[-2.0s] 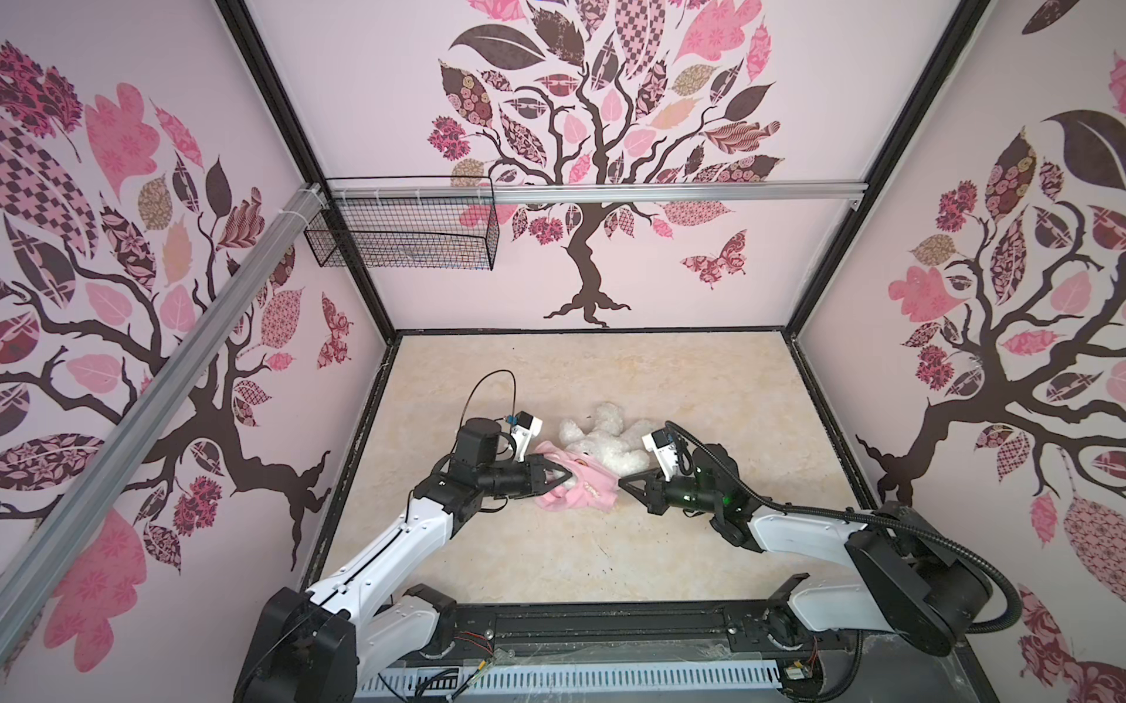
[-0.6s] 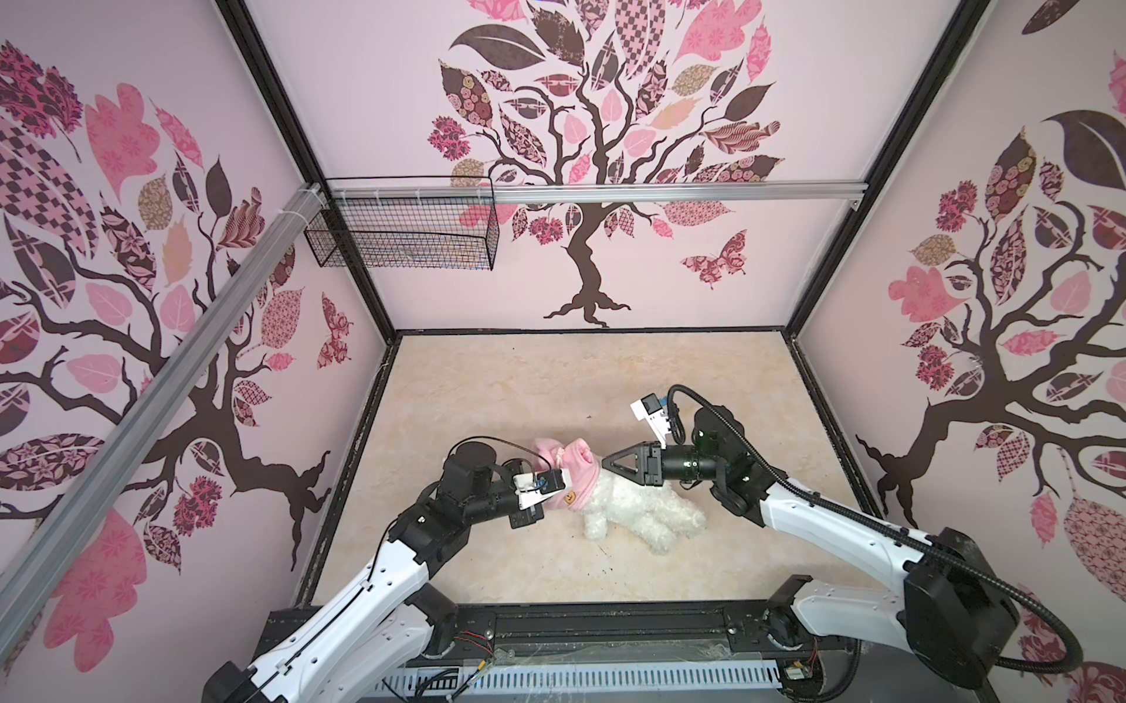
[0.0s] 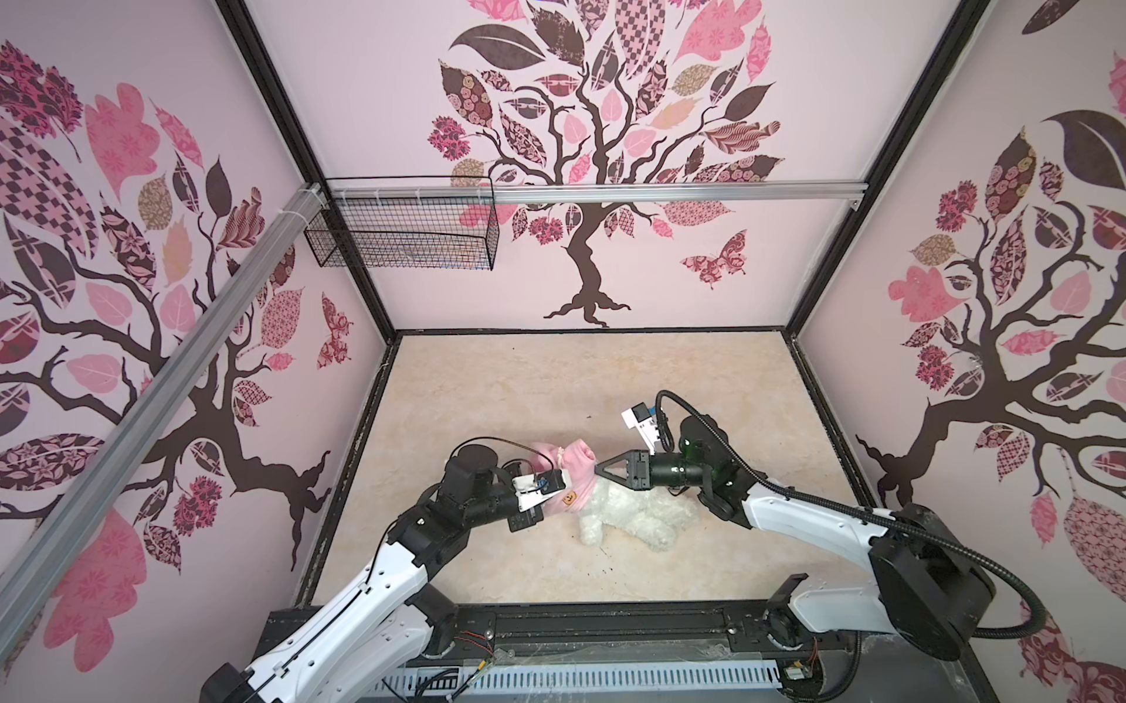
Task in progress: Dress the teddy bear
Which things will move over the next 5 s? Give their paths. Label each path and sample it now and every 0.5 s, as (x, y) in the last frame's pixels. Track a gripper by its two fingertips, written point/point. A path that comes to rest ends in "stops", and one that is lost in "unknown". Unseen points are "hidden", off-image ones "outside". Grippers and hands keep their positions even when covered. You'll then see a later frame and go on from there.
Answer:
white teddy bear: (616, 503) (611, 515) (612, 516) (613, 518) (614, 521) (616, 524) (616, 524) (618, 524) (619, 525) (614, 517) (601, 479)
pink teddy shirt: (566, 475) (568, 482) (567, 484) (567, 487) (569, 492) (570, 497) (571, 500) (574, 505) (573, 507) (572, 500) (570, 481)
robot's left gripper: (562, 485)/(562, 487) (554, 489)/(555, 491) (551, 490)/(552, 491) (556, 495)/(557, 497) (560, 498)/(563, 502) (557, 484)/(565, 495) (560, 487)/(568, 498) (567, 492)/(578, 509) (569, 495)/(583, 513) (573, 488)/(574, 489) (566, 459)/(567, 459)
robot's right gripper: (597, 468)/(597, 468) (609, 480)/(609, 480) (600, 478)/(602, 477) (590, 521)/(605, 489) (585, 506)/(590, 496) (590, 511)/(593, 504) (589, 512)/(592, 506) (589, 515)/(591, 509) (589, 516)/(591, 509) (589, 506)/(598, 490) (601, 505)/(609, 489)

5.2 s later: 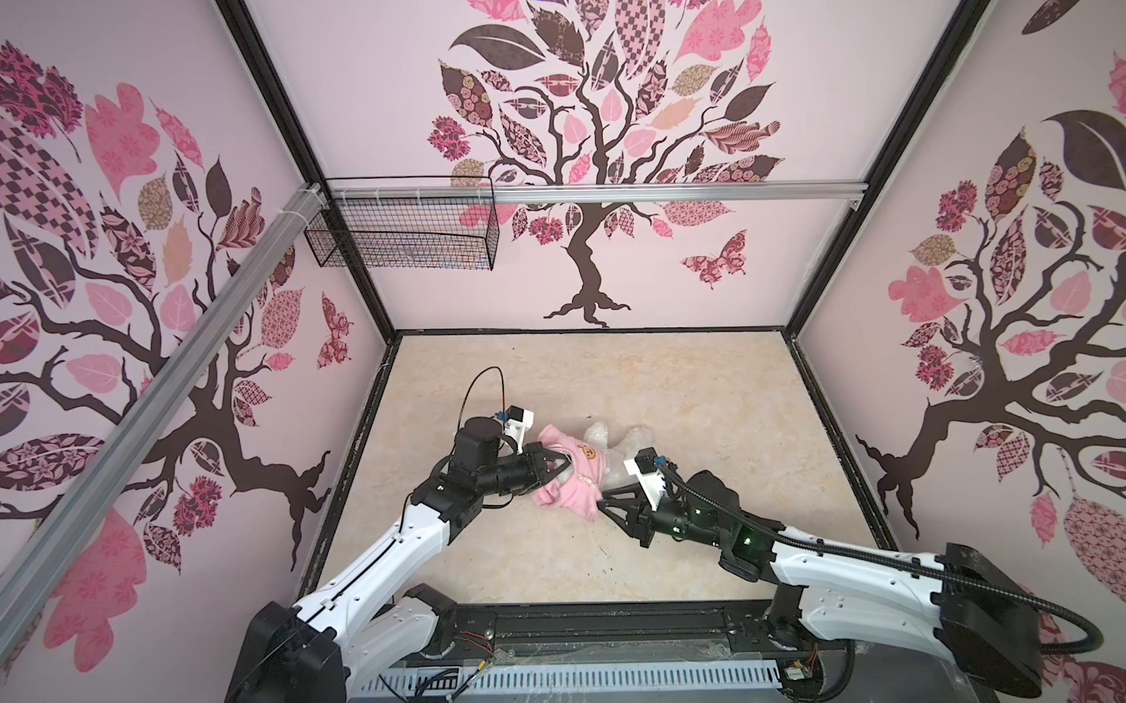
pink teddy shirt: (570, 473) (582, 473) (586, 470) (590, 467) (591, 466) (588, 464) (586, 464) (589, 467) stops
robot's right gripper: (598, 503)/(604, 494) (617, 500)/(623, 494) (601, 503)/(604, 500) (600, 494)/(604, 489) (602, 489)/(603, 489) (641, 497)/(641, 497) (628, 501)/(634, 494) (617, 492)/(622, 485) (610, 492)/(613, 484) (627, 477)/(628, 477) (646, 465)/(646, 465)

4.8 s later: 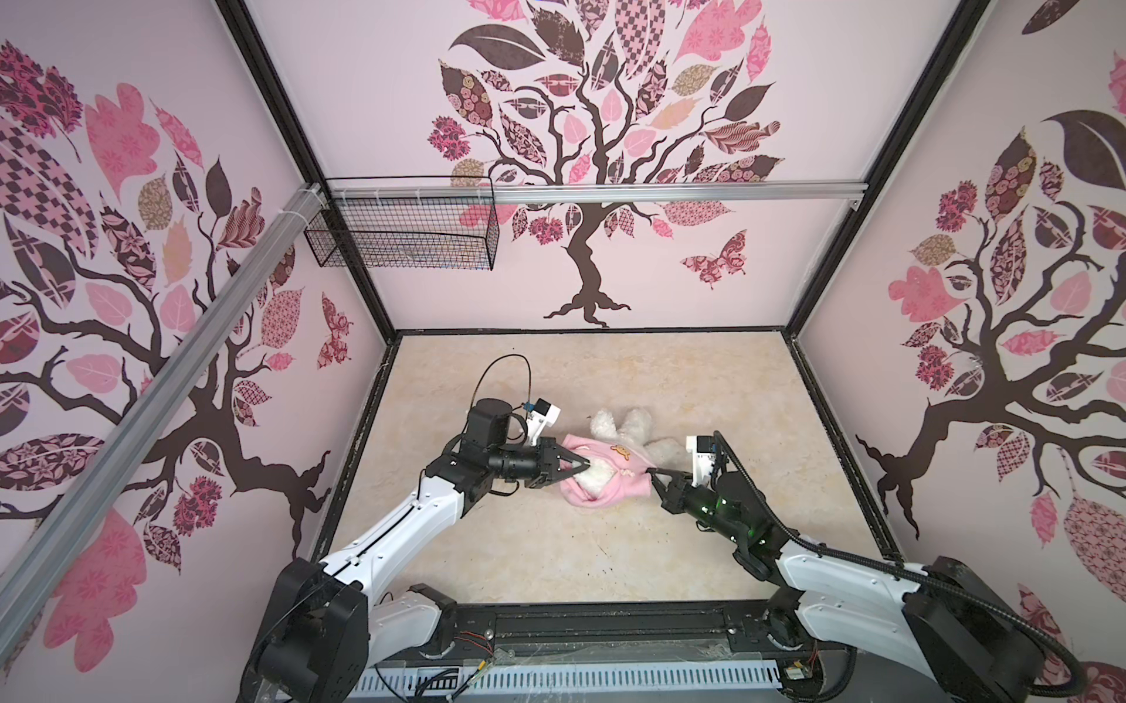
white teddy bear: (619, 453) (606, 448) (581, 425) (584, 427) (584, 427) (583, 422) (588, 425) (600, 430) (606, 428) (609, 441) (611, 452)
pink teddy shirt: (603, 471) (589, 453) (570, 431) (574, 432) (574, 432) (573, 431) (578, 438) (585, 440) (588, 438) (590, 452) (591, 469)
robot's left gripper: (586, 466)/(587, 465) (569, 442)/(570, 442) (548, 427)/(548, 426) (553, 428)/(553, 427) (553, 429)/(553, 428) (554, 430)/(554, 429) (558, 444)/(558, 443) (556, 443)/(556, 442) (564, 432)/(564, 431) (573, 454)/(574, 453) (568, 471)/(576, 466)
robot's right gripper: (650, 471)/(650, 471) (634, 463)/(641, 461) (594, 491)/(601, 482) (571, 466)/(580, 461) (570, 458)/(576, 456) (580, 448)/(580, 448) (602, 453)/(602, 453) (626, 447)/(627, 447) (626, 457)/(630, 458) (651, 448)/(660, 445) (625, 449)/(630, 449)

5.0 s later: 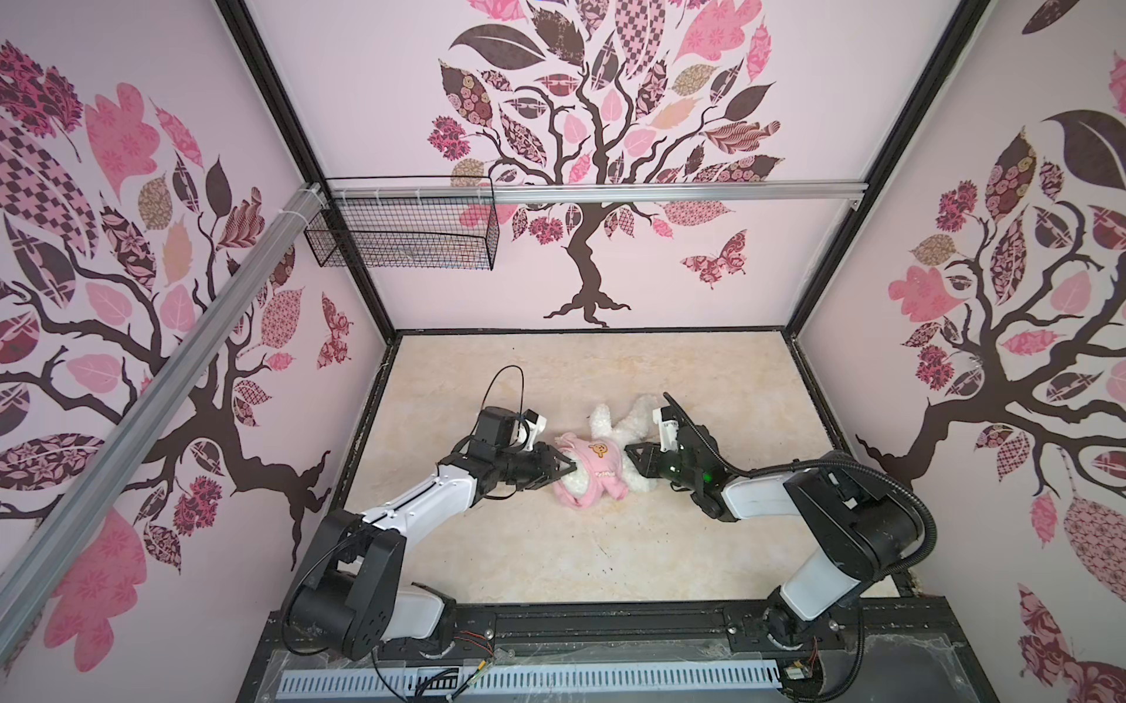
white teddy bear: (611, 452) (610, 460) (609, 457) (609, 458) (609, 472) (609, 474) (618, 475) (621, 476) (621, 480) stops
pink teddy shirt: (591, 469) (593, 478) (585, 473) (593, 468) (600, 481) (600, 483) (616, 472) (617, 467) (612, 475) (598, 483) (603, 481)
robot's left gripper: (568, 471)/(576, 466) (575, 484)/(582, 480) (565, 473)/(566, 474) (571, 478)/(572, 480) (577, 491)/(578, 492) (577, 497)/(578, 498) (571, 491)/(571, 493) (571, 492)/(571, 493) (570, 500)/(571, 501) stops
robot's right gripper: (625, 449)/(630, 449) (628, 468)/(631, 469) (639, 466)/(651, 463) (627, 464)/(633, 461) (612, 471)/(618, 469) (610, 472)/(612, 471) (649, 456)/(650, 456) (664, 453)/(664, 453) (656, 457)/(664, 455) (598, 458)/(606, 443) (573, 482)/(577, 476)

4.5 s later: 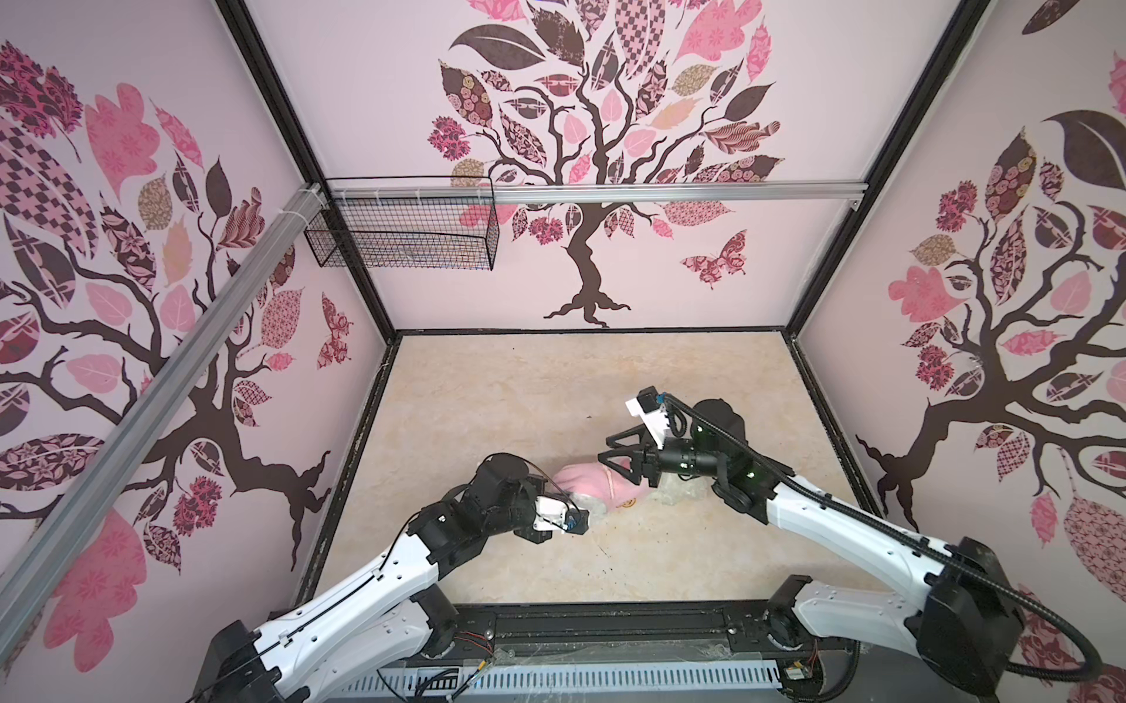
white teddy bear: (619, 487) (619, 486) (619, 484) (619, 483) (598, 455) (598, 443) (603, 447) (603, 451) (605, 453) (607, 455) (619, 460)
pink teddy shirt: (598, 483) (603, 481) (609, 479) (614, 476) (594, 456) (593, 446) (599, 454) (607, 462) (610, 468) (614, 471) (630, 473)
robot's left gripper: (571, 499)/(571, 500) (572, 503)/(572, 504) (573, 495)/(573, 496) (564, 482)/(565, 483) (576, 458)/(577, 458) (582, 456)/(583, 456) (586, 465)/(587, 464) (586, 446)/(586, 446) (589, 449)/(590, 448) stops
robot's right gripper: (598, 458)/(606, 443) (573, 482)/(577, 476) (599, 447)/(599, 447) (624, 425)/(635, 420) (590, 501)/(601, 491) (593, 484)/(595, 484) (612, 494)/(614, 493) (642, 508)/(650, 504) (604, 510)/(615, 500) (609, 490)/(609, 490) (642, 502)/(642, 502)

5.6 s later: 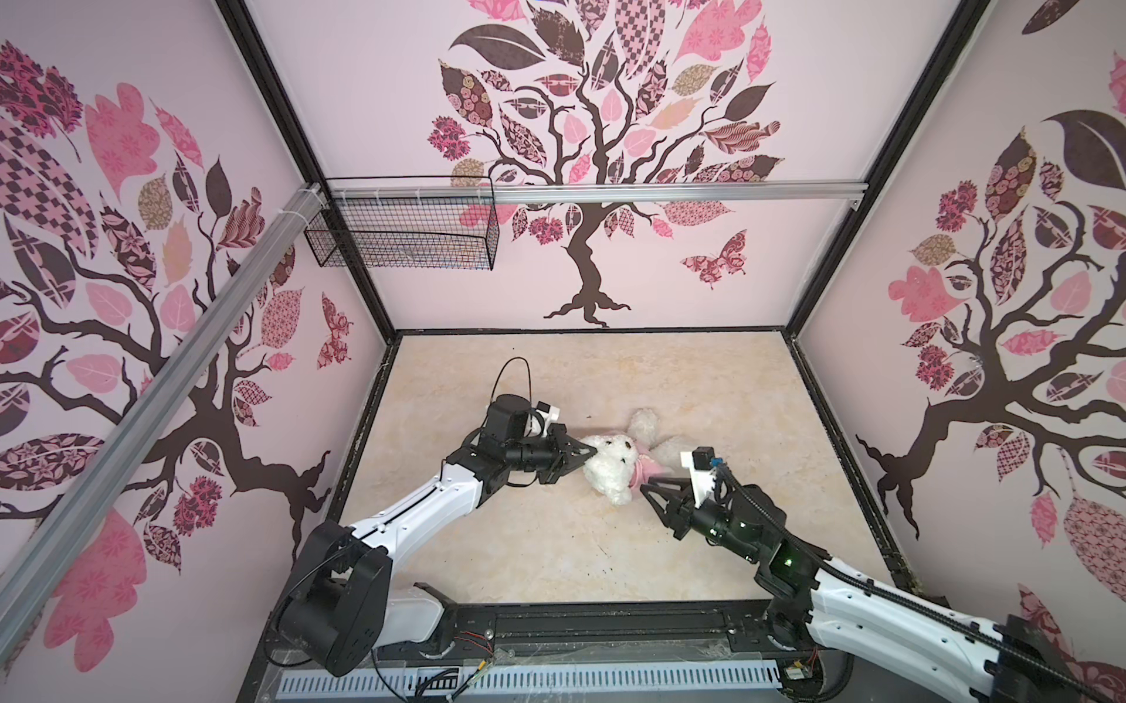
white teddy bear: (632, 460) (621, 452) (616, 453) (616, 452) (616, 441) (612, 433) (622, 434) stops
pink teddy shirt: (640, 467) (617, 446) (612, 446) (612, 445) (610, 440) (611, 436) (619, 438) (624, 439) stops
robot's left gripper: (595, 454)/(595, 453) (576, 468)/(583, 459) (571, 484)/(589, 474) (571, 484)/(588, 480) (578, 459)/(579, 458) (567, 435)/(567, 433) (575, 442)/(575, 440) stops
robot's right gripper: (641, 487)/(649, 481) (638, 458)/(643, 458) (632, 461)/(635, 462) (630, 462)/(634, 462) (648, 457)/(660, 453) (636, 478)/(645, 470) (630, 460)/(635, 455) (617, 465)/(623, 459) (617, 481)/(622, 474) (601, 491)/(604, 484) (626, 501)/(632, 491)

